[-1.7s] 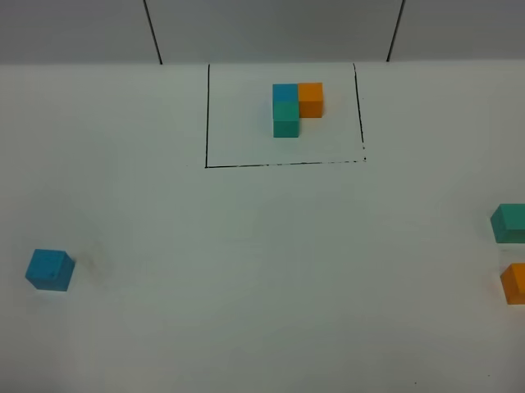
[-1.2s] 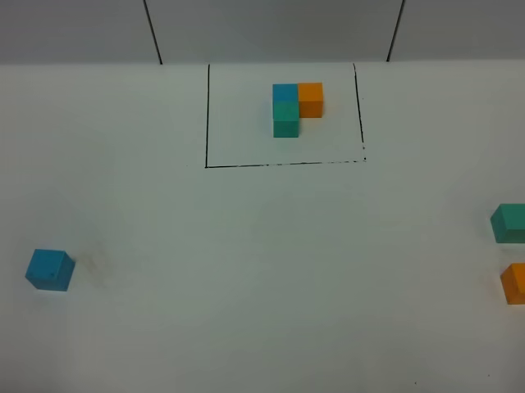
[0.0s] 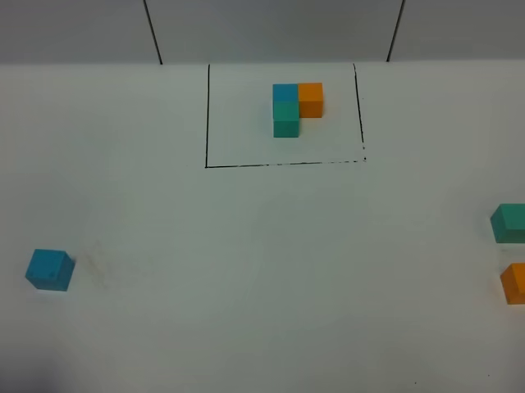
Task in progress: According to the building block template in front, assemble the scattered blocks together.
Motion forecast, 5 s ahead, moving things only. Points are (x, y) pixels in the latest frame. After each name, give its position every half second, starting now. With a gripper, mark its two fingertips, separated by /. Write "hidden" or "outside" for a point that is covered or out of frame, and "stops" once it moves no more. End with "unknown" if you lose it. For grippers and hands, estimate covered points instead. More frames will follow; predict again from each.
blue block: (50, 270) (50, 270) (50, 270) (50, 270) (61, 251) (75, 227) (141, 196) (249, 161) (283, 174) (288, 187) (289, 189)
left gripper: outside outside (52, 283)/(0, 280) (70, 289)/(0, 286) (80, 270)/(24, 262) (89, 244)/(53, 229) (147, 217)/(130, 195) (244, 188)/(243, 158) (274, 202)/(277, 168) (279, 215)/(281, 180) (280, 217)/(282, 182)

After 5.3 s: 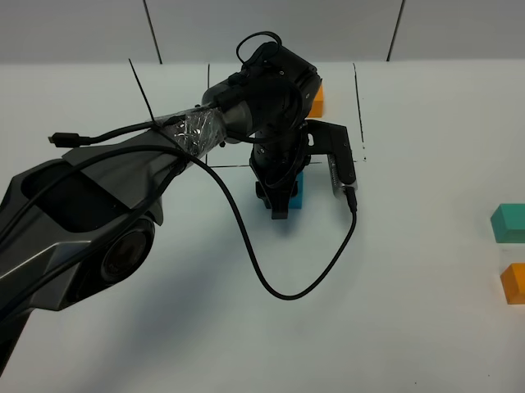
left gripper: (280, 217)/(282, 182) (291, 202)/(288, 165) (246, 136)/(220, 102) (145, 76)/(90, 46) outside outside outside outside outside outside outside

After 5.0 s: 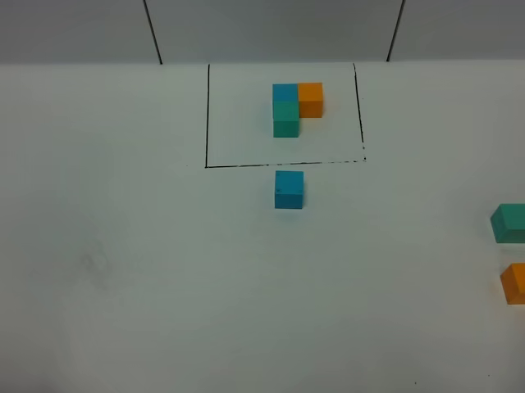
green block: (512, 223) (512, 223) (512, 223) (512, 223) (512, 223) (512, 223) (510, 221) (477, 210) (365, 228) (292, 235) (285, 229)
right gripper: outside outside outside (504, 233)/(523, 233) (485, 230)/(523, 229) (480, 230)/(523, 228) (492, 238)/(523, 235) (462, 228)/(498, 229) (347, 247)/(384, 247) (275, 254)/(310, 253) (269, 249)/(302, 246)

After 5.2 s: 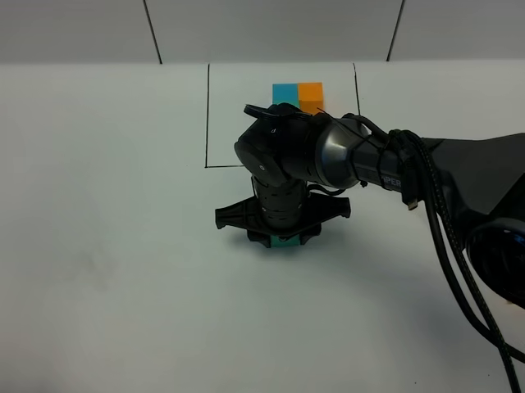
green block: (285, 228) (290, 221) (291, 218) (291, 215) stops
right gripper: (269, 247)/(302, 244) (274, 240)/(307, 237) (276, 237)/(308, 233) (275, 234)/(308, 231) (275, 233)/(307, 230) (274, 233)/(307, 231) (273, 233)/(307, 231) (286, 224)/(350, 217) (322, 205)/(404, 192) (383, 233)/(444, 224) (445, 260)/(484, 256)

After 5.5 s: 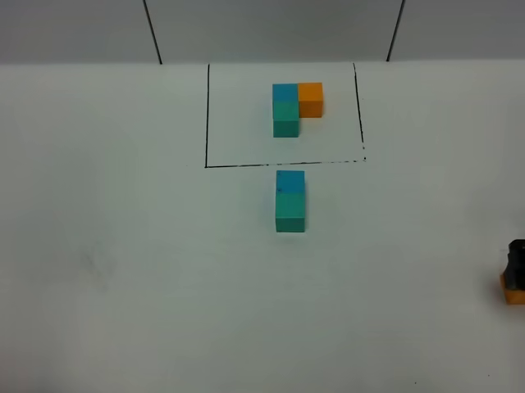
orange block: (522, 283) (522, 283) (510, 261) (477, 208) (410, 189) (351, 175) (337, 186) (328, 187) (326, 188) (323, 190) (319, 191)
right gripper: (509, 289)/(523, 289) (506, 295)/(523, 295) (499, 281)/(517, 271) (485, 237)/(494, 203) (428, 211)/(424, 181) (371, 192)/(360, 164) (355, 205)/(348, 175) (345, 208)/(338, 177) (343, 209)/(337, 178) (340, 212)/(333, 181) (335, 215)/(329, 183)

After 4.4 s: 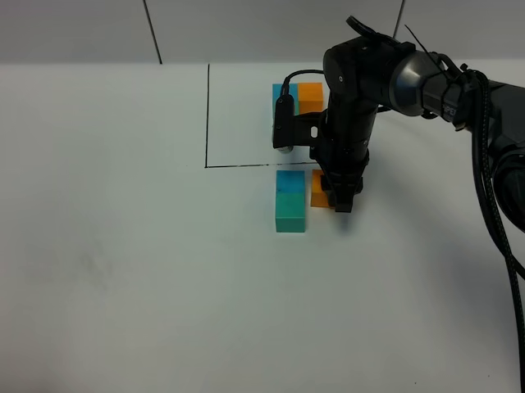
right gripper: (342, 211)/(335, 180) (336, 215)/(329, 183) (334, 215)/(327, 183) (334, 215)/(328, 182) (336, 215)/(329, 182) (353, 203)/(357, 174) (383, 178)/(412, 159) (414, 154)/(467, 144) (430, 141)/(495, 137) outside outside

